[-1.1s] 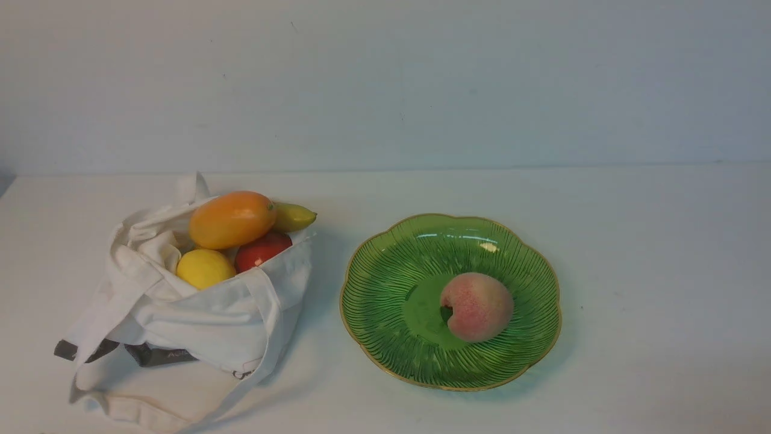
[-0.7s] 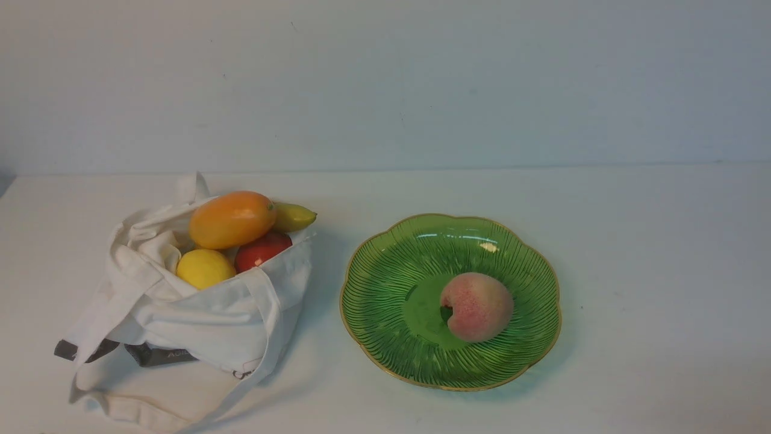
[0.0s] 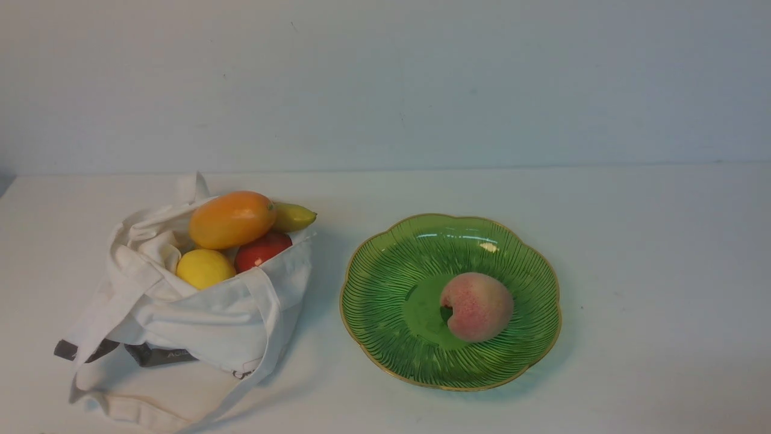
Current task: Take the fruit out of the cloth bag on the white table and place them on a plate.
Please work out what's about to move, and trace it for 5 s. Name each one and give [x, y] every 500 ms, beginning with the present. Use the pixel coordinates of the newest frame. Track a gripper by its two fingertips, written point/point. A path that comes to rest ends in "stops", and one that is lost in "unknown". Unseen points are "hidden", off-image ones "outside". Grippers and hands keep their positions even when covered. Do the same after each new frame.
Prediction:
orange mango: [233, 221] [233, 221] [233, 221] [233, 221] [233, 221] [233, 221] [233, 220] [233, 219] [233, 218] [228, 217] [299, 202]
robot's left gripper: outside outside [32, 381]/[32, 381] outside [137, 244]/[137, 244] [209, 179]/[210, 180] [204, 200]/[218, 215] [221, 191]/[238, 233] [227, 182]/[241, 227] [234, 193]/[244, 229] [267, 125]/[288, 159]

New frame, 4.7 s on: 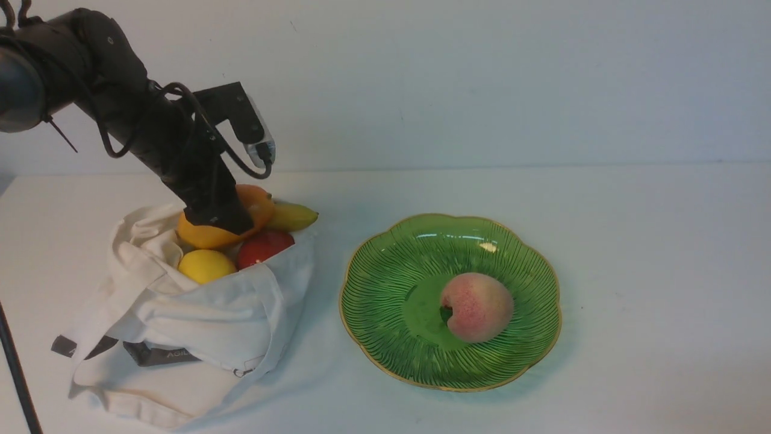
orange mango: [225, 217] [364, 189] [407, 230] [423, 268] [438, 270] stops
robot's left gripper: [230, 191]/[243, 225] [371, 114]/[397, 141] [392, 222]/[432, 233] [385, 248]/[434, 256] [384, 193]/[398, 195] [267, 39]/[267, 39] outside outside outside outside outside

